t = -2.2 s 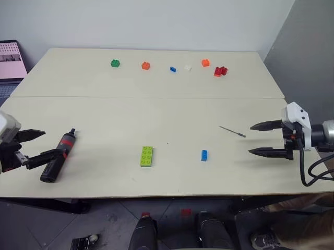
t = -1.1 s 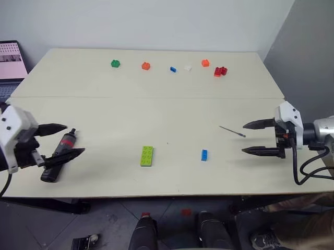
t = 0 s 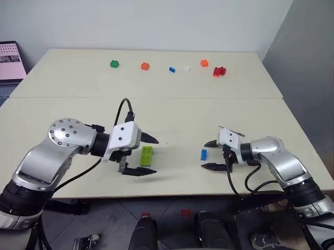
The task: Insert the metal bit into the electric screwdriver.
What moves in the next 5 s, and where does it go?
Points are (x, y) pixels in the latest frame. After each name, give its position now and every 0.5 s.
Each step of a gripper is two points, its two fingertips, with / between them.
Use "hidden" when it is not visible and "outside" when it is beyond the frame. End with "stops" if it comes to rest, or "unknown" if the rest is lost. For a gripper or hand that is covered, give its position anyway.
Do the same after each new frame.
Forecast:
small blue brick: (204, 155) (204, 154) (255, 147) (283, 146) (283, 149) hidden hidden (280, 149) (280, 149) (281, 150) (283, 152)
large lime green brick: (147, 156) (147, 156) (148, 156) (148, 156) (148, 156) (149, 155) (150, 155) (147, 156) (146, 156) (158, 150) (205, 133)
left gripper: (159, 143)/(157, 171) (162, 143)/(161, 171) (186, 138)/(183, 167) (202, 135)/(198, 164) (203, 134)/(199, 163) (170, 135)/(168, 162) (124, 138)/(124, 164) (108, 147)/(110, 174) (109, 146)/(112, 173) (121, 140)/(124, 166) (152, 130)/(156, 157)
right gripper: (204, 145)/(200, 166) (201, 148)/(200, 159) (253, 142)/(247, 149) (284, 143)/(274, 146) (290, 141)/(272, 145) (253, 135)/(236, 148) (192, 132)/(184, 156) (152, 142)/(149, 165) (146, 145)/(143, 167) (158, 140)/(153, 161) (208, 126)/(197, 141)

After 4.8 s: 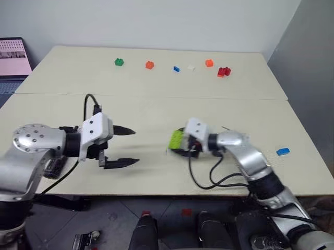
large lime green brick: (177, 140) (248, 124) (268, 130) (270, 132) (270, 132) (270, 132) hidden hidden hidden hidden hidden
left gripper: (136, 133)/(140, 160) (176, 126)/(179, 153) (193, 124)/(196, 152) (191, 124)/(195, 152) (165, 114)/(174, 138) (127, 102)/(143, 121) (88, 110)/(109, 124) (49, 119)/(76, 128) (54, 120)/(79, 131) (56, 121)/(80, 133) (63, 126)/(86, 139)
right gripper: (177, 130)/(170, 149) (254, 119)/(238, 128) (274, 122)/(257, 128) (278, 116)/(259, 124) (270, 113)/(252, 126) (249, 112)/(236, 133) (220, 119)/(216, 145) (191, 126)/(196, 157) (185, 127)/(192, 159) (181, 129)/(188, 161) (180, 130)/(187, 164)

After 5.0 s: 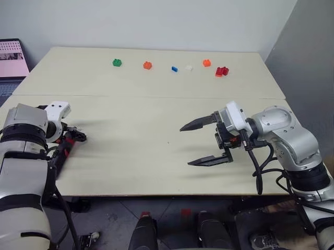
small blue brick: hidden hidden (284, 153) (284, 153) (283, 152) (283, 152) (280, 149) stops
black electric screwdriver: (60, 155) (61, 155) (94, 129) (159, 113) (185, 116) (183, 121) (177, 123) (176, 124) (174, 124) (174, 123) (179, 125)
thin metal bit: hidden hidden hidden (236, 132) (236, 132) (236, 132) (232, 131) (232, 131) (230, 131) (225, 123) (221, 100)
left gripper: (63, 126)/(86, 139) (65, 130)/(80, 137) (98, 107)/(112, 113) (163, 92)/(174, 98) (189, 97)/(199, 103) (184, 103)/(194, 110) (176, 106)/(187, 114) (175, 107)/(186, 114) (174, 107)/(184, 114) (173, 106)/(183, 113) (178, 107)/(189, 115)
right gripper: (180, 130)/(187, 164) (180, 131)/(188, 164) (187, 125)/(192, 157) (214, 110)/(208, 138) (230, 109)/(218, 133) (235, 111)/(223, 135) (241, 114)/(232, 133) (233, 121)/(228, 138) (231, 128)/(228, 137) (227, 122)/(225, 125) (222, 100)/(220, 102)

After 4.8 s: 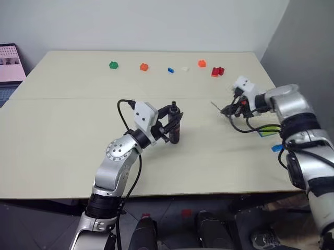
black electric screwdriver: (174, 123) (186, 127) (191, 129) (191, 129) (190, 129) (190, 129) (190, 129) stops
thin metal bit: (220, 110) (221, 83) (214, 75) (207, 78) (199, 80) (197, 82) (196, 85) (197, 87) (201, 82) (200, 83) (198, 86)
left gripper: (173, 106)/(183, 113) (187, 109)/(197, 117) (193, 111)/(203, 119) (193, 111)/(202, 121) (193, 111)/(202, 121) (193, 111)/(202, 121) (192, 110)/(201, 120) (192, 110)/(201, 120) (191, 110)/(201, 119) stops
right gripper: (222, 109)/(221, 112) (222, 86)/(220, 88) (213, 79)/(211, 81) (206, 81)/(204, 84) (198, 84)/(196, 87) (196, 85)/(194, 88) (196, 88)/(194, 91) (196, 89)/(194, 92) (200, 86)/(197, 88) (199, 86)/(197, 88) (196, 90)/(194, 92)

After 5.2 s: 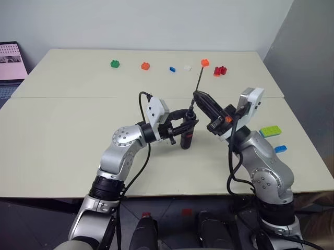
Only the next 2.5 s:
small blue brick: (280, 149) (280, 149) (280, 149) hidden hidden (290, 155)
black electric screwdriver: (188, 128) (188, 128) (188, 128) (168, 113) (157, 120) (166, 130)
thin metal bit: (197, 87) (194, 92) (193, 94) (186, 87) (189, 115) (199, 135)
left gripper: (189, 110)/(199, 120) (189, 110)/(198, 120) (189, 110)/(198, 120) (176, 99)/(181, 110) (171, 115)/(171, 124) (181, 130)/(179, 137)
right gripper: (196, 91)/(193, 94) (193, 94)/(190, 96) (193, 101)/(186, 106) (216, 93)/(199, 107) (227, 113)/(215, 136) (226, 126)/(219, 150)

